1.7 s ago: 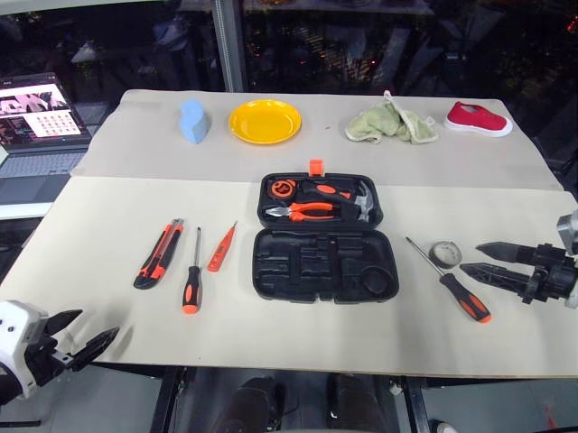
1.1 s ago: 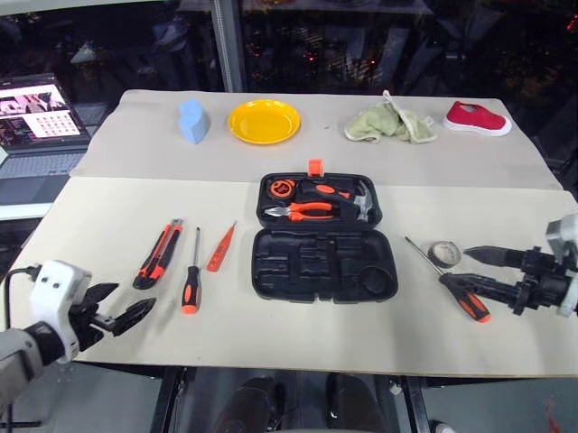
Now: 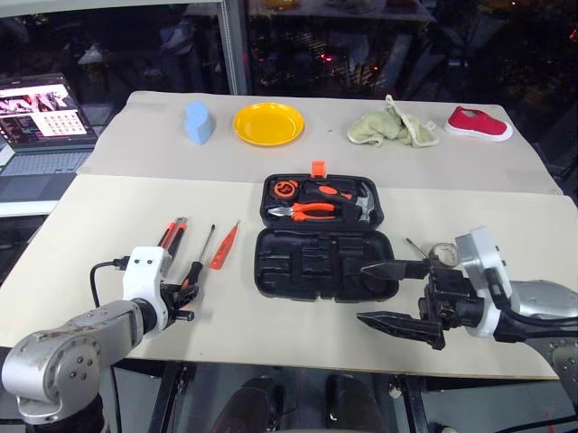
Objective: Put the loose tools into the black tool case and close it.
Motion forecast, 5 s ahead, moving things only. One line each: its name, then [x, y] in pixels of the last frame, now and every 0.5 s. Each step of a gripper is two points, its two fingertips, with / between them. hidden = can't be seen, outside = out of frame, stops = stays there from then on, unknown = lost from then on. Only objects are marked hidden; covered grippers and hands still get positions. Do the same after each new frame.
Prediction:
black and orange flathead screwdriver: [195, 270] [241, 238] [284, 225] [304, 234] [301, 236] [301, 237] [303, 238] [303, 238] [297, 238] stops
black and orange Phillips screwdriver: [454, 287] [454, 287] [454, 286] [452, 285] [452, 285] [452, 285] [453, 285] [451, 285] [441, 280] stops
orange and black utility knife: [163, 253] [163, 251] [163, 251] hidden hidden hidden hidden [161, 252] [156, 255] [152, 257] [150, 258]
roll of black tape: [444, 255] [444, 256] [444, 255] [443, 253] [443, 253] [443, 253] [443, 254] [442, 254] [432, 250] stops
black tool case: [325, 238] [325, 238] [324, 238] [322, 237] [322, 237] [322, 236] [323, 237] [323, 237] [315, 237] stops
left gripper: [183, 288]/[198, 289] [224, 244]/[234, 255] [265, 221]/[269, 237] [287, 227]/[287, 241] [283, 223]/[281, 242] [288, 222]/[284, 240] [299, 233]/[298, 238] [302, 237]/[298, 247] [284, 251]/[271, 282] [273, 259]/[256, 304] [272, 259]/[259, 305]
right gripper: [360, 270]/[356, 316] [374, 264]/[365, 306] [388, 265]/[372, 302] [400, 270]/[375, 304] [401, 266]/[375, 301] [400, 267]/[374, 300] [402, 273]/[376, 305] [422, 280]/[393, 310] [516, 318]/[477, 334] [552, 331]/[513, 339] [499, 307]/[476, 315]

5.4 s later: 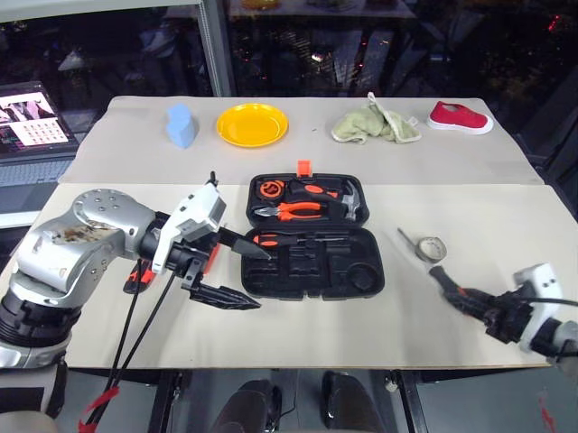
black and orange flathead screwdriver: [293, 239] [284, 238] [284, 239] [283, 239] [283, 239] [282, 239] [280, 240] [283, 239] [284, 239] [286, 238] [290, 238]
black and orange Phillips screwdriver: [441, 277] [355, 233] [330, 243] [323, 246] [322, 247] [320, 247] [317, 249] [320, 249] [320, 248] [322, 248] [325, 248]
orange voltage tester pen: [215, 252] [204, 252] [203, 252] [202, 252] [202, 251] [201, 251] [199, 252] [204, 250] [203, 250] [213, 236] [230, 215]
orange and black utility knife: [148, 259] [140, 260] [138, 262] [137, 262] [137, 261] [136, 261] [134, 261] [140, 258] [139, 258] [141, 256] [145, 254]
roll of black tape: [430, 250] [423, 245] [423, 245] [422, 245] hidden hidden [416, 245] hidden [422, 246] [424, 247] [428, 248]
black tool case: [312, 237] [303, 235] [303, 235] [303, 235] [302, 235] [301, 236] [298, 236] [302, 236] [302, 236] [305, 235] [308, 235]
left gripper: [271, 258]/[261, 306] [244, 271]/[235, 318] [236, 269]/[231, 317] [237, 263]/[233, 312] [239, 260]/[236, 307] [232, 256]/[233, 300] [179, 256]/[201, 289] [151, 256]/[182, 277] [184, 235]/[208, 257] [203, 225]/[218, 246] [217, 210]/[226, 226]
right gripper: [457, 288]/[447, 297] [381, 231]/[376, 250] [348, 235]/[349, 251] [337, 225]/[335, 245] [326, 228]/[324, 244] [317, 238]/[317, 244] [330, 223]/[328, 237] [337, 233]/[329, 273] [335, 237]/[318, 281] [344, 246]/[322, 288] [361, 257]/[340, 297]

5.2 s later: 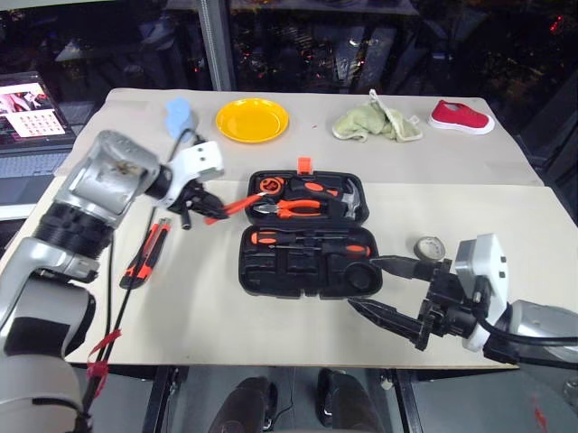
orange voltage tester pen: [237, 207] [272, 237] [279, 254] [279, 254] [279, 254] [281, 255] [283, 256] [283, 256] [281, 256] stops
roll of black tape: [429, 249] [427, 248] [425, 247] [425, 247] [425, 247] [428, 249] [429, 250] [429, 250] [428, 250] [421, 247] [416, 245]
left gripper: [222, 204]/[228, 217] [262, 232]/[262, 244] [271, 243]/[269, 261] [281, 244]/[278, 255] [287, 246]/[284, 250] [285, 251]/[282, 255] [287, 253]/[284, 257] [290, 250]/[288, 254] [285, 247]/[284, 253] [252, 234]/[259, 250] [173, 239]/[196, 257]
right gripper: [368, 261]/[348, 300] [374, 266]/[350, 304] [378, 265]/[351, 303] [382, 265]/[355, 302] [385, 267]/[359, 302] [386, 265]/[360, 301] [387, 264]/[360, 300] [387, 264]/[361, 299] [386, 262]/[360, 296] [373, 249]/[351, 286] [345, 243]/[334, 283]

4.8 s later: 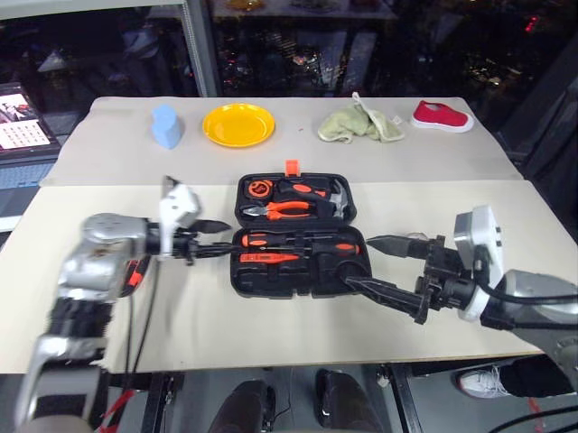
black and orange flathead screwdriver: [281, 239] [293, 239] [287, 239] stops
orange and black utility knife: [140, 262] [149, 252] [137, 252] [234, 254] [286, 271] [291, 278] stops
black tool case: [299, 235] [311, 236] [305, 236] stops
left gripper: [232, 226]/[244, 249] [118, 251]/[148, 264] [132, 250]/[149, 261] [220, 252]/[227, 266] [270, 265]/[270, 282] [277, 268]/[275, 289] [279, 260]/[277, 287] [279, 253]/[277, 276] [280, 264]/[278, 278] [281, 275]/[278, 281] [285, 243]/[283, 265]
right gripper: [366, 241]/[345, 280] [327, 248]/[322, 290] [334, 260]/[322, 303] [350, 266]/[333, 306] [358, 273]/[336, 310] [362, 272]/[338, 306] [364, 268]/[340, 301] [365, 269]/[342, 303] [367, 268]/[342, 302] [368, 268]/[343, 301] [458, 273]/[426, 295]

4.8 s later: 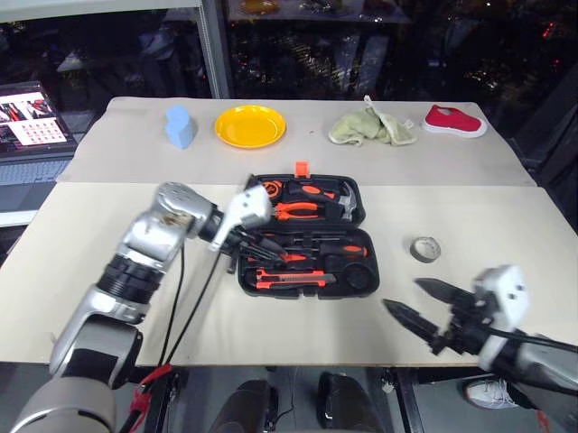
black and orange flathead screwdriver: [289, 239] [284, 239] [288, 240] [287, 238] [284, 238] [284, 238] [284, 238] [285, 238] [285, 239] [283, 267] [283, 281]
black and orange Phillips screwdriver: [324, 250] [319, 248] [324, 250] [323, 248] [321, 248] [321, 248] [321, 248] [321, 248] [322, 249] [321, 281] [322, 296]
orange voltage tester pen: [279, 257] [274, 257] [279, 258] [277, 257] [275, 256] [275, 256] [275, 256] [275, 256] [275, 258] [269, 288] [270, 305]
orange and black utility knife: [291, 281] [286, 279] [292, 281] [289, 280] [287, 280] [287, 280] [287, 280] [288, 280] [288, 281] [283, 314] [284, 334]
roll of black tape: [424, 250] [417, 245] [426, 249] [426, 252] [398, 260] [362, 273] [355, 275] [356, 275] [357, 276] [359, 313] [360, 331]
black tool case: [307, 236] [303, 236] [308, 236] [306, 236] [303, 235] [303, 235] [303, 235] [304, 235] [304, 236] [303, 265] [303, 280]
left gripper: [288, 253]/[285, 262] [281, 228]/[278, 268] [289, 222]/[290, 267] [290, 222]/[291, 269] [293, 226]/[292, 272] [294, 230]/[290, 276] [277, 220]/[278, 257] [236, 235]/[234, 246] [236, 248]/[235, 254] [228, 281]/[226, 290] [215, 299]/[219, 313]
right gripper: [414, 281]/[382, 300] [524, 262]/[492, 286] [434, 241]/[414, 265] [423, 249]/[414, 259] [392, 259]/[385, 271] [354, 270]/[348, 292] [377, 241]/[364, 268] [378, 237]/[376, 246] [371, 247]/[372, 253] [377, 280]/[377, 285] [395, 285]/[387, 295]

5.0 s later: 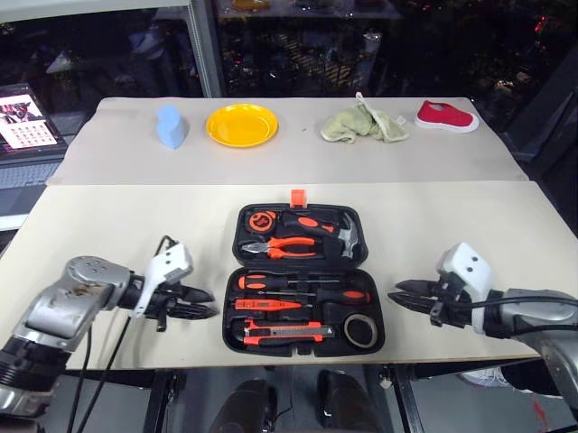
black and orange flathead screwdriver: [283, 281] [282, 282] [282, 281] [282, 282] [289, 268] [300, 253] [299, 262] [295, 266] [298, 265] stops
black and orange Phillips screwdriver: [322, 296] [322, 297] [322, 296] [322, 296] [329, 279] [339, 266] [335, 278] [331, 283] [333, 281] [338, 282] [338, 281]
orange voltage tester pen: [270, 305] [269, 307] [269, 305] [269, 306] [276, 290] [289, 272] [284, 280] [279, 283] [281, 281] stops
orange and black utility knife: [284, 334] [284, 336] [284, 334] [284, 335] [291, 317] [302, 298] [296, 307] [288, 310] [291, 308] stops
roll of black tape: [360, 331] [361, 333] [360, 331] [361, 331] [368, 312] [374, 298] [368, 312] [359, 323] [362, 321] [367, 322] [367, 321]
black tool case: [303, 280] [303, 281] [303, 280] [303, 280] [310, 259] [323, 238] [322, 250] [319, 256] [317, 262] stops
left gripper: [215, 299]/[219, 313] [246, 230]/[244, 236] [238, 235]/[238, 241] [242, 241]/[240, 246] [247, 229]/[247, 235] [261, 210]/[259, 216] [256, 217]/[259, 224] [210, 235]/[239, 257] [219, 231]/[245, 244] [251, 227]/[260, 235] [269, 222]/[267, 228]
right gripper: [395, 285]/[387, 295] [371, 231]/[373, 236] [365, 241]/[367, 247] [360, 243]/[362, 248] [370, 226]/[371, 233] [383, 215]/[384, 221] [387, 233]/[387, 239] [400, 278]/[384, 306] [409, 253]/[384, 270] [387, 244]/[376, 252] [378, 243]/[378, 248]

